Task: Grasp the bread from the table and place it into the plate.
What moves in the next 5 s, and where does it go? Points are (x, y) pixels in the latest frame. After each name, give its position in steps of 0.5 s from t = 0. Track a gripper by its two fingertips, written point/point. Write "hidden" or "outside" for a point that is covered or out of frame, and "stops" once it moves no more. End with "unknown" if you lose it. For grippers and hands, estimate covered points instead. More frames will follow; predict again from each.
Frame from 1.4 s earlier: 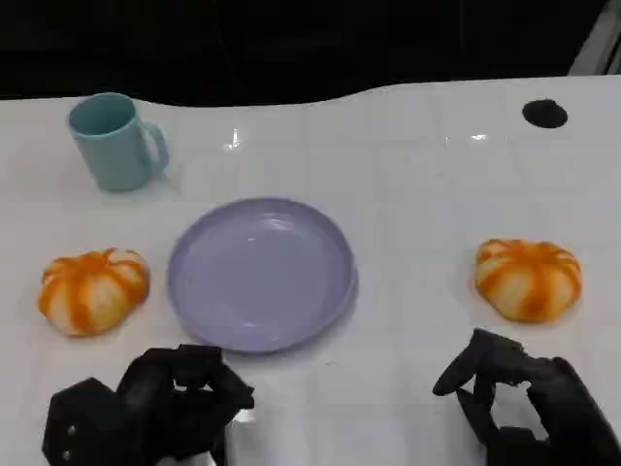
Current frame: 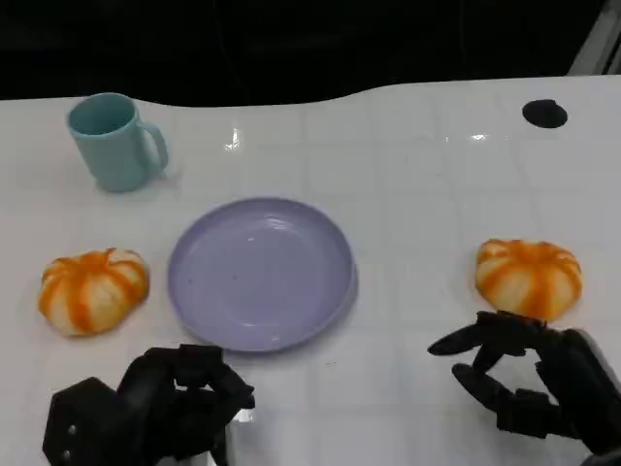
orange-striped bread bun: (528, 280) (528, 280) (528, 280) (528, 279) (529, 275) (525, 271) (523, 274) (447, 247) (371, 219) (310, 246) (288, 259)
left gripper: (222, 463)/(252, 404) (222, 463)/(253, 405) (223, 464)/(254, 406) (222, 464)/(254, 409) (221, 464)/(253, 412) (222, 464)/(255, 411) (223, 464)/(256, 411) (224, 464)/(258, 412) (225, 464)/(259, 413) (228, 464)/(262, 416) (232, 464)/(266, 418)
right gripper: (453, 368)/(428, 349) (486, 353)/(463, 268) (501, 334)/(480, 228) (508, 328)/(490, 227) (513, 324)/(499, 232) (506, 307)/(492, 251) (504, 314)/(491, 260) (435, 290)/(418, 239) (366, 267)/(344, 218) (308, 288)/(285, 243) (289, 303)/(257, 247)

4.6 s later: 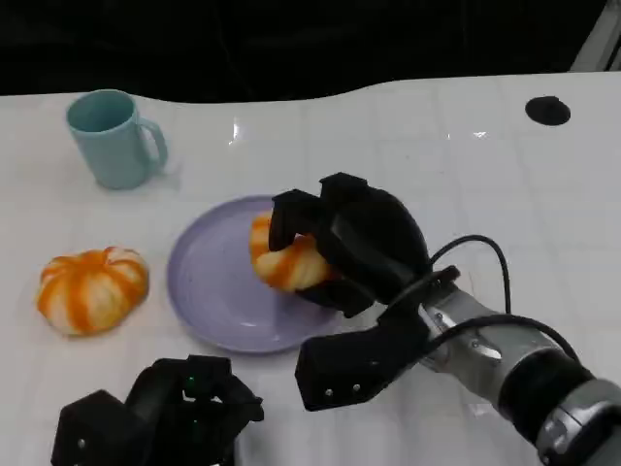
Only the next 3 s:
orange-striped bread bun: (298, 251) (286, 263) (278, 279) stops
right gripper: (296, 292)/(274, 248) (284, 302)/(251, 239) (269, 302)/(232, 211) (297, 323)/(264, 222) (362, 330)/(335, 282) (446, 353)/(421, 354) (469, 381)/(443, 383)

